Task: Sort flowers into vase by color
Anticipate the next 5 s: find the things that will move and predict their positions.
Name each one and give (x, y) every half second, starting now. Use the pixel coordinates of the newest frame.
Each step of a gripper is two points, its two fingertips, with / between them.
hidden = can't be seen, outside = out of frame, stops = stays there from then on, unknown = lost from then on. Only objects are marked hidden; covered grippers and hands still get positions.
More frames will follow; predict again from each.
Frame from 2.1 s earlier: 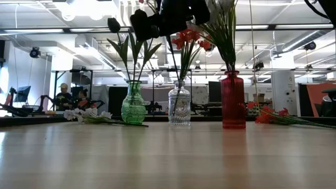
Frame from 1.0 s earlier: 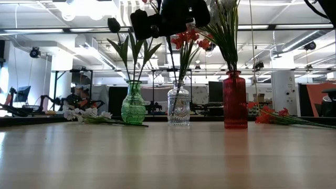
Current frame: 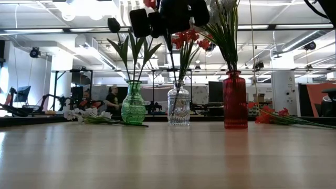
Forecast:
red flower bunch: (164, 35) (165, 38) (165, 40) (164, 41) (165, 43) (170, 47) stops
robot's left gripper: outside outside outside outside outside outside outside outside outside (83, 18)/(69, 10) (84, 43)/(71, 40)
robot's right gripper: (163, 33)/(171, 32) (160, 29)/(172, 28) (156, 22)/(169, 20) (153, 22)/(170, 20) (150, 19)/(170, 16) (151, 12)/(172, 11) outside outside outside outside outside

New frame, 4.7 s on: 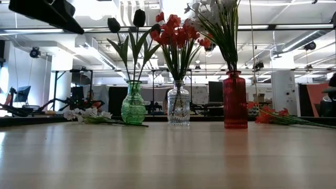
robot's left gripper: (81, 31)/(68, 26) (83, 47)/(71, 44) (79, 62)/(63, 66) (80, 68)/(69, 72) (83, 93)/(79, 94) (83, 102)/(80, 104) (93, 105)/(86, 110) (98, 99)/(93, 106) (93, 103)/(90, 110) (78, 115)/(78, 121) (84, 105)/(85, 109)

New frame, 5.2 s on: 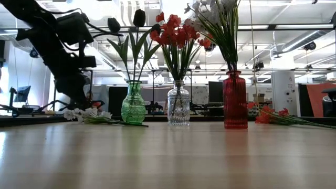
robot's left gripper: (85, 101)/(86, 105) (84, 104)/(88, 106) (85, 107)/(89, 109) (89, 110)/(91, 112) (93, 107)/(93, 109) (98, 107)/(98, 109) (97, 111)/(96, 114) (99, 113)/(99, 116) (84, 117)/(84, 120) (81, 111)/(82, 114) (83, 106)/(84, 108)

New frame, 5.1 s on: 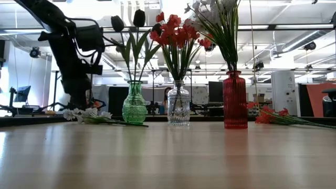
robot's left gripper: (83, 104)/(84, 107) (85, 94)/(86, 96) (72, 81)/(73, 83) (64, 77)/(65, 79) (63, 58)/(65, 60) (49, 58)/(51, 60) (35, 62)/(35, 62) (43, 55)/(41, 53) (54, 38)/(52, 36) (71, 43)/(69, 41) (65, 41)/(62, 39)
robot's right gripper: outside outside outside outside outside outside outside outside (119, 35)/(139, 46) (122, 72)/(141, 78) (109, 83)/(128, 92)

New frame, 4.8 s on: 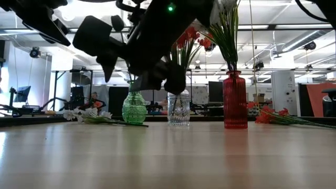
robot's right gripper: (111, 79)/(130, 87) (114, 90)/(130, 99) (129, 92)/(145, 98) (132, 106)/(148, 111) (135, 117)/(151, 121) (135, 121)/(151, 125) (132, 123)/(148, 126) (127, 116)/(144, 119) (131, 109)/(147, 112) (133, 110)/(149, 113) (137, 113)/(153, 115)

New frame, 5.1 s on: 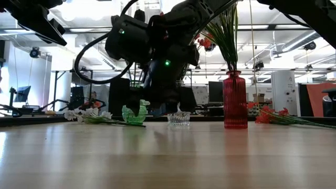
robot's left gripper: (64, 44)/(62, 42) (60, 43)/(57, 40) (61, 50)/(58, 47) (82, 80)/(81, 80) (79, 90)/(77, 91) (60, 102)/(58, 103) (81, 95)/(81, 95) (85, 104)/(85, 104) (87, 109)/(91, 110) (85, 114)/(90, 116) (80, 118)/(83, 122)
robot's right gripper: (139, 113)/(155, 115) (129, 100)/(146, 101) (133, 34)/(150, 35) outside outside outside outside outside outside stops

